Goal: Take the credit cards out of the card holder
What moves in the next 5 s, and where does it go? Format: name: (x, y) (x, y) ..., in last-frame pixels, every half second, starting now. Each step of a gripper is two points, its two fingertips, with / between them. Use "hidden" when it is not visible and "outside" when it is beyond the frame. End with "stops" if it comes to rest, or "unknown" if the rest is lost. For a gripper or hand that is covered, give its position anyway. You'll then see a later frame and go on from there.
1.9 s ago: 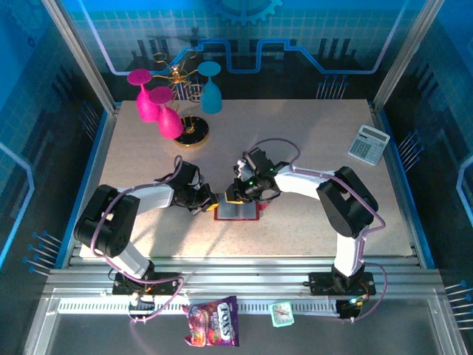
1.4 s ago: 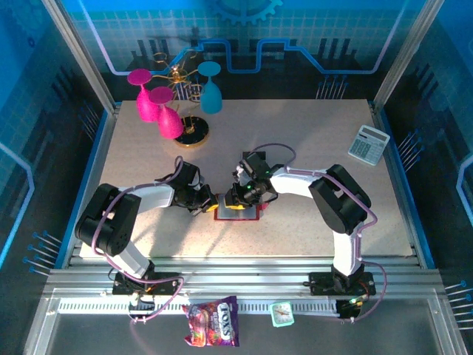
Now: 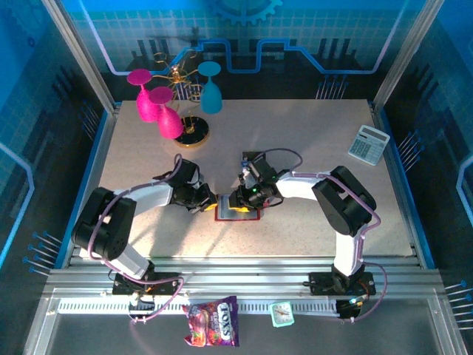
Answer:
robot's left gripper: (215, 205)/(216, 204) (222, 206)/(226, 203) (222, 209)/(228, 205) (224, 208)/(229, 205) (227, 203)/(232, 200) (238, 193)/(245, 189) (250, 200)/(258, 196) (249, 201)/(258, 196) (228, 202)/(236, 196) (224, 204)/(227, 201) (223, 206)/(225, 204)
robot's right gripper: (230, 207)/(236, 209) (231, 207)/(236, 209) (231, 207)/(236, 209) (231, 207)/(236, 209) (238, 201)/(243, 203) (255, 191)/(260, 194) (264, 193)/(269, 196) (262, 194)/(268, 197) (244, 197)/(250, 199) (235, 202)/(240, 204) (231, 203)/(235, 205)

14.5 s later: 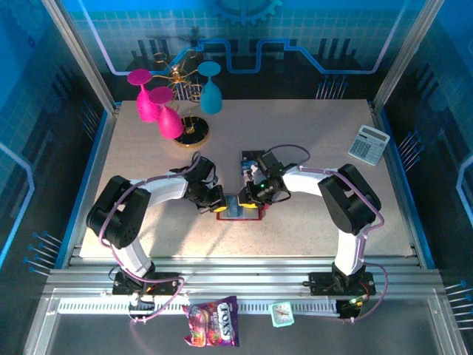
blue credit card: (232, 206) (236, 207) (237, 208) (240, 208) (243, 209) (245, 209) stops
robot's left gripper: (224, 208)/(225, 208) (226, 209)/(226, 209) (226, 209)/(226, 209) (228, 210)/(228, 210) (228, 210)/(228, 210) (227, 210)/(227, 210) (225, 208)/(227, 207) (230, 203)/(232, 203) (240, 210)/(241, 210) (239, 211)/(239, 211) (238, 212)/(238, 212)
robot's right gripper: (240, 204)/(244, 205) (240, 207)/(244, 208) (241, 209)/(246, 210) (241, 211)/(245, 213) (242, 210)/(244, 211) (250, 211)/(252, 212) (257, 202)/(258, 202) (257, 200)/(259, 201) (253, 203)/(257, 204) stops

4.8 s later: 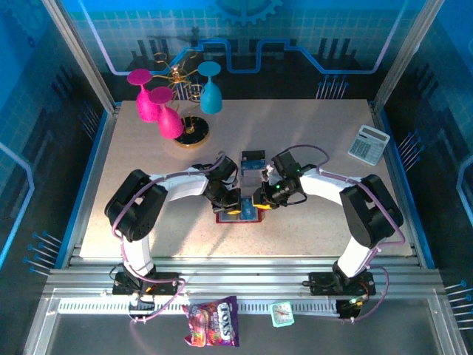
blue credit card: (248, 209) (247, 209) (247, 209) (247, 209) (247, 209) (247, 209) (250, 193) (253, 176) (254, 165) stops
robot's left gripper: (238, 212)/(239, 212) (239, 209)/(239, 209) (241, 209)/(241, 209) (238, 211)/(239, 211) (238, 212)/(238, 212) (238, 212)/(238, 212) (237, 203)/(239, 202) (221, 195)/(223, 194) (211, 195)/(213, 194) (208, 196)/(210, 195) (205, 197)/(207, 196)
robot's right gripper: (254, 204)/(258, 206) (253, 206)/(257, 208) (253, 206)/(258, 208) (254, 207)/(258, 209) (252, 207)/(256, 209) (251, 210)/(253, 211) (252, 206)/(252, 206) (255, 180)/(255, 180) (259, 160)/(259, 159) (258, 155)/(258, 154) (259, 162)/(259, 162)

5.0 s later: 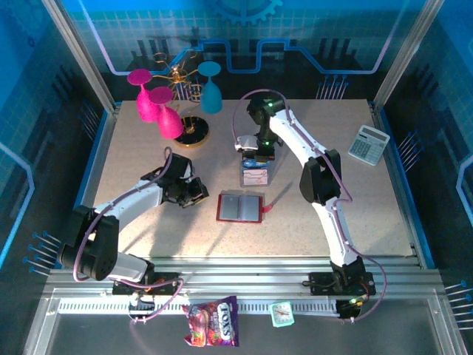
robot's left gripper: (205, 197)/(207, 196) (204, 198)/(206, 197) (209, 202)/(212, 200) (219, 211)/(223, 209) (221, 211)/(225, 209) (222, 210)/(223, 210) (222, 211)/(222, 211) (221, 211)/(222, 211) (220, 211)/(222, 210) (223, 208)/(229, 205) (227, 207)/(231, 204)
robot's right gripper: (259, 162)/(259, 162) (258, 164)/(258, 159) (255, 151)/(257, 145) (248, 172)/(252, 167) (240, 185)/(243, 184) (234, 205)/(238, 205) (232, 208)/(237, 209) (235, 210)/(242, 211) stops

